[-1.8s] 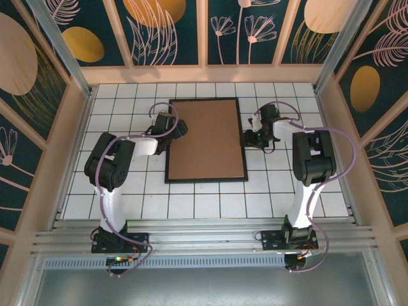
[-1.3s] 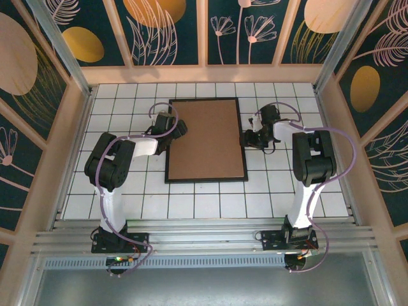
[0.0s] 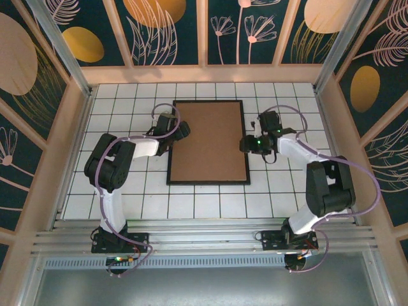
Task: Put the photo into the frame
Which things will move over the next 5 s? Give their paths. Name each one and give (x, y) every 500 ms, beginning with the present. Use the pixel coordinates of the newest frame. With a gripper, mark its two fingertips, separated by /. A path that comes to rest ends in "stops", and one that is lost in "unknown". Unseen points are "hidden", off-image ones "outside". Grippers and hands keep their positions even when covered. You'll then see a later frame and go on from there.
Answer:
robot's left gripper: (169, 135)/(184, 127) (167, 138)/(183, 131) (169, 139)/(183, 132) (169, 138)/(182, 131) (167, 138)/(180, 130) (164, 137)/(177, 130) (165, 141)/(180, 134) stops
robot's right gripper: (242, 147)/(252, 149) (248, 169)/(256, 171) (246, 171)/(253, 173) (241, 172)/(247, 174) (237, 173)/(243, 175) (234, 173)/(241, 174) (238, 161)/(246, 161) (235, 165)/(242, 167) (233, 168)/(240, 170) (231, 167)/(237, 169) (232, 166)/(237, 169)

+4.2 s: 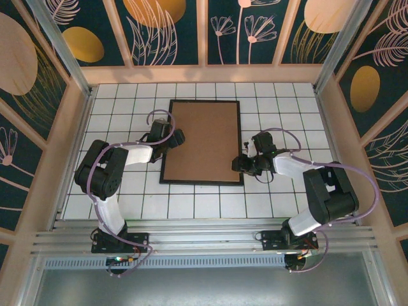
brown backing board: (203, 142) (203, 141) (203, 140) (203, 139) (203, 138) (203, 137) (202, 135) (199, 133) (198, 131) stops
robot's left gripper: (165, 142)/(180, 136) (164, 142)/(180, 135) (164, 142)/(180, 135) (164, 142)/(180, 135) (164, 142)/(180, 135) (162, 142)/(180, 136) (160, 139)/(180, 138) (194, 155)/(210, 174) (201, 152)/(214, 168) (199, 152)/(211, 163) (199, 155)/(208, 162)
robot's right gripper: (232, 168)/(239, 170) (231, 167)/(237, 170) (232, 165)/(237, 168) (230, 155)/(234, 158) (231, 157)/(234, 159) (231, 157)/(235, 159) (230, 153)/(233, 155) (224, 144)/(227, 146) (220, 141)/(223, 143) stops

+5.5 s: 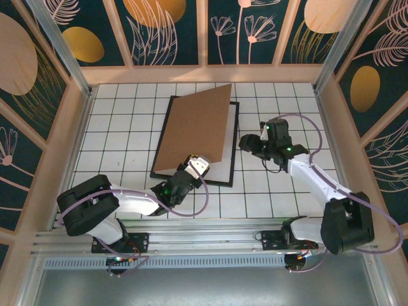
brown backing board: (196, 129) (196, 129) (195, 129) (195, 129) (195, 129) (195, 129) (195, 130) (195, 132) (195, 136) (196, 139) (196, 139)
robot's left gripper: (197, 156)/(205, 162) (197, 156)/(205, 161) (197, 157)/(205, 162) (196, 156)/(204, 162) (196, 157)/(204, 162) (196, 157)/(204, 162) (196, 158)/(204, 163) (195, 160)/(206, 168) (193, 162)/(209, 174) (199, 158)/(216, 172) (165, 136)/(187, 138)
robot's right gripper: (241, 143)/(251, 147) (230, 159)/(240, 163) (229, 157)/(236, 160) (229, 156)/(235, 158) (230, 157)/(234, 158) (231, 157)/(233, 157) (229, 155)/(236, 158) (243, 144)/(250, 147) (243, 145)/(251, 148) (243, 146)/(251, 149) (217, 161)/(236, 159)

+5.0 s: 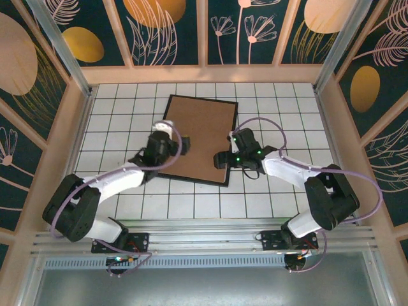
black picture frame: (196, 139) (196, 139) (196, 139) (196, 139) (196, 139) (196, 139) (203, 143) stops
brown backing board: (196, 139) (196, 139) (196, 139) (196, 139) (196, 139) (196, 139) (203, 143) stops
robot's left gripper: (164, 135)/(186, 137) (151, 138)/(168, 131) (155, 136)/(171, 129) (155, 136)/(171, 129) (155, 135)/(171, 129) (155, 136)/(171, 129) (163, 146)/(171, 142) (158, 128)/(167, 123) (160, 123)/(167, 120) stops
robot's right gripper: (217, 161)/(236, 159) (216, 174)/(235, 169) (214, 181)/(233, 175) (216, 182)/(232, 176) (218, 181)/(232, 176) (219, 178)/(235, 174) (229, 154)/(244, 158) (231, 140)/(245, 144) (229, 132)/(242, 138) (229, 132)/(241, 137) (227, 129)/(239, 135)

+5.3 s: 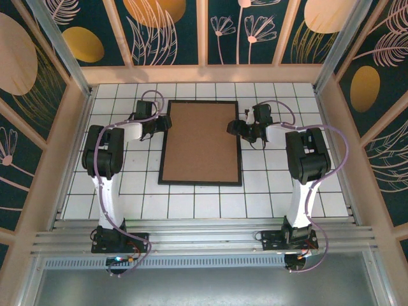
black picture frame: (201, 142) (201, 142) (203, 146) (204, 150) stops
brown backing board: (201, 142) (201, 142) (203, 146) (204, 150) stops
robot's left gripper: (162, 125)/(170, 123) (164, 128)/(168, 127) (166, 137)/(169, 137) stops
robot's right gripper: (228, 130)/(239, 135) (238, 133)/(248, 138) (245, 120)/(254, 125) (241, 119)/(246, 121) (240, 120)/(245, 122) (239, 120)/(245, 123) (238, 121)/(244, 123) (236, 119)/(243, 120) (236, 119)/(246, 119) (248, 136)/(257, 138) (243, 143)/(249, 145)

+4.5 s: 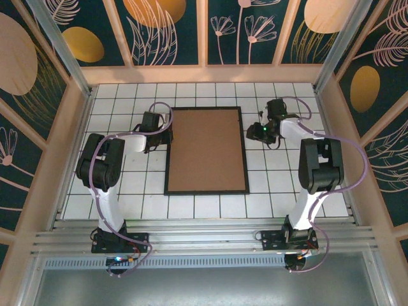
robot's right gripper: (248, 136)/(257, 139) (243, 143)/(249, 145) (241, 139)/(247, 141) (240, 139)/(246, 141) (238, 140)/(247, 140) (243, 137)/(249, 139) (242, 139)/(247, 141) (240, 140)/(246, 141) (239, 140)/(248, 140) (246, 158)/(253, 159) (245, 164)/(250, 166)

